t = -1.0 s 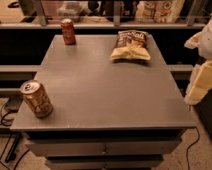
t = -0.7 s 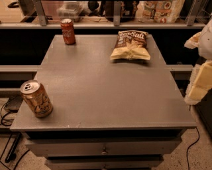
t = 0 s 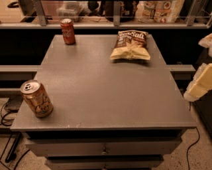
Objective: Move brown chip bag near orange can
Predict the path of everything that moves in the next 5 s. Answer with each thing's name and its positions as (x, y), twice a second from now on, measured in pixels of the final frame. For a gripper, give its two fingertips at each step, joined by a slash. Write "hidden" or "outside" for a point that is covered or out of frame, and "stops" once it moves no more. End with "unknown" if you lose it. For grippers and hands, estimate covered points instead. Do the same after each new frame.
brown chip bag: (131, 45) (131, 45) (131, 45) (131, 45) (131, 45) (131, 45) (130, 45) (128, 45) (127, 45) (129, 44) (125, 44)
robot gripper with yellow fingers: (187, 98)/(200, 44) (176, 82)/(197, 35) (165, 67)/(193, 27) (162, 67)/(190, 28) (153, 66)/(180, 34) (143, 64)/(167, 38) (136, 61)/(157, 41) (131, 59)/(147, 43) (125, 56)/(137, 45) (128, 53)/(131, 49) (125, 48)/(128, 46)

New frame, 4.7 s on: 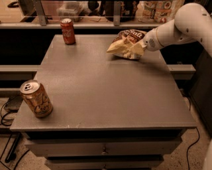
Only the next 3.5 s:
brown chip bag: (129, 44) (123, 44) (115, 45) (109, 47) (103, 51) (91, 61) (81, 72) (77, 78)
robot gripper with yellow fingers: (128, 51)/(131, 48) (124, 47)/(126, 45) (117, 46)/(120, 44) (112, 46)/(115, 44) (105, 50)/(108, 48) (93, 61)/(97, 57) (83, 76)/(86, 72) (77, 86)/(81, 81)

